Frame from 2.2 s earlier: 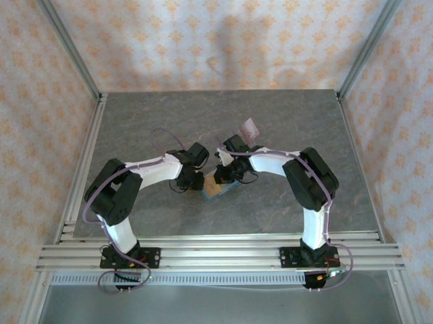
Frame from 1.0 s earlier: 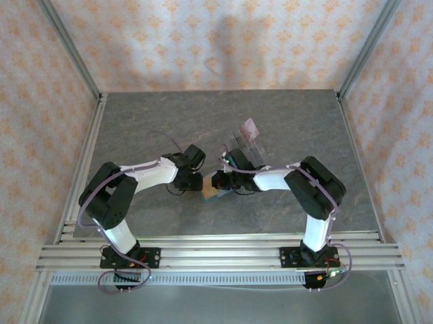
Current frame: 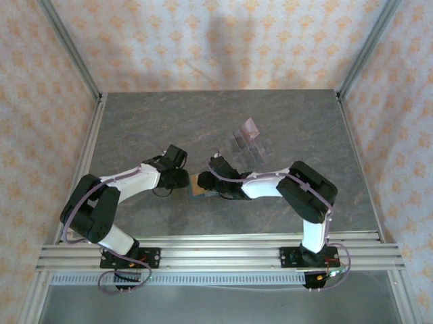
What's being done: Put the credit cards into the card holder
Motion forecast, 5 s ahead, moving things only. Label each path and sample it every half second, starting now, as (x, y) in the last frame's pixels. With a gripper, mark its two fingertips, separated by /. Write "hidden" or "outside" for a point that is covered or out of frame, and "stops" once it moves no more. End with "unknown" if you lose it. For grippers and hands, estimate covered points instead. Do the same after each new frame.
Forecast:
robot's left gripper: (177, 182)/(185, 181) (181, 182)/(189, 181) (186, 184)/(193, 184) (188, 181)/(195, 181) (188, 181)/(195, 181) (188, 181)/(195, 181) (190, 180)/(196, 180) (191, 180)/(198, 179) (191, 180)/(198, 179) (189, 183)/(196, 182) (189, 183)/(196, 182)
robot's right gripper: (200, 180)/(206, 181) (204, 176)/(210, 176) (213, 173)/(220, 173) (213, 176)/(220, 175) (214, 177)/(220, 175) (215, 176)/(215, 176) (216, 177)/(216, 177) (212, 175)/(215, 175) (205, 167)/(209, 168) (204, 164)/(211, 165) (217, 163)/(228, 164)

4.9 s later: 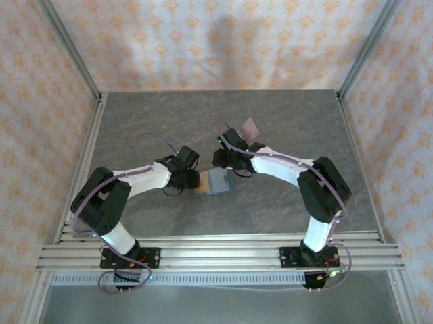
blue card holder: (212, 182) (212, 182) (212, 182) (210, 182) (207, 183) (206, 182) (206, 182) (206, 182) (205, 181) (203, 180) (202, 180)
orange credit card: (201, 183) (201, 183) (201, 183) (199, 183) (196, 183) (195, 183) (195, 183) (195, 182) (195, 181) stops
robot's left gripper: (189, 183)/(196, 182) (189, 183)/(196, 182) (189, 183)/(196, 182) (188, 182)/(196, 182) (182, 183)/(191, 182) (178, 182)/(182, 182) (177, 182)/(180, 181) (173, 184)/(180, 182) (177, 186)/(185, 184) (177, 187)/(184, 184) (177, 190)/(186, 186)
robot's right gripper: (217, 160)/(228, 161) (213, 171)/(223, 171) (208, 173)/(218, 173) (200, 175)/(210, 175) (195, 173)/(206, 175) (195, 171)/(205, 173) (191, 173)/(200, 175) (188, 175)/(198, 177) (187, 174)/(197, 176) stops

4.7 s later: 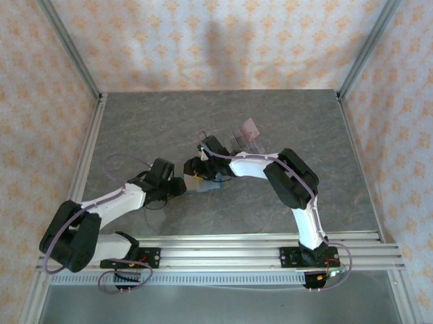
pale pink credit card: (250, 138) (250, 138) (250, 138) (250, 138) hidden hidden hidden hidden (257, 148) stops
robot's right gripper: (185, 173)/(194, 175) (184, 173)/(194, 176) (184, 173)/(194, 176) (183, 171)/(194, 174) (204, 144)/(216, 145) (253, 137)/(261, 137) (255, 150)/(262, 150) (253, 151)/(258, 151) (255, 149)/(263, 148) (258, 146)/(268, 146) (257, 148)/(263, 149)

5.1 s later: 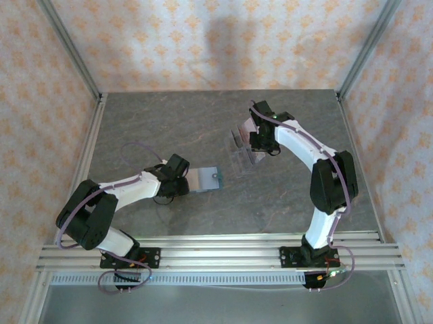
pale pink credit card: (256, 150) (255, 148) (254, 146) (255, 144) (248, 143) (227, 151) (215, 159) (206, 166) (203, 169) stops
robot's left gripper: (177, 190)/(184, 189) (177, 190)/(185, 189) (177, 190)/(185, 189) (177, 190)/(185, 189) (177, 186)/(187, 184) (177, 180)/(188, 177) (176, 185)/(185, 184) stops
robot's right gripper: (257, 148)/(263, 148) (258, 146)/(261, 146) (258, 145)/(258, 145) (258, 140)/(258, 140) (252, 137)/(252, 137) (228, 148)/(228, 148) (213, 157)/(213, 157) (207, 163)/(207, 163) (205, 167)/(205, 167) stops

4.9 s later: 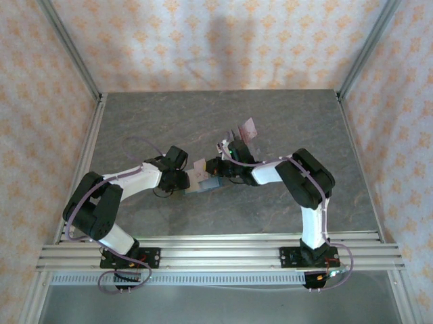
pale pink credit card: (202, 170) (201, 172) (200, 175) (198, 178) (197, 179) (195, 180) (193, 180) stops
robot's right gripper: (204, 168)/(204, 168) (203, 168)/(203, 168) (204, 174)/(204, 174) (204, 176)/(204, 176) (202, 177)/(202, 177) (198, 176)/(198, 176) (196, 177)/(196, 177) (196, 177)/(196, 177) (195, 177)/(195, 177) (193, 178)/(193, 178) (191, 178)/(195, 178)

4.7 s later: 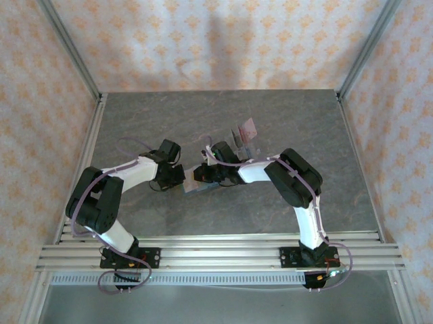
robot's right gripper: (193, 178)/(193, 178) (193, 177)/(198, 177) (200, 168)/(206, 167) (205, 171)/(211, 169) (205, 173)/(210, 170) (207, 172)/(207, 172) (209, 172)/(209, 172) (210, 172)/(210, 172) (204, 169)/(204, 169) (196, 173)/(197, 172) (191, 172)/(196, 171)

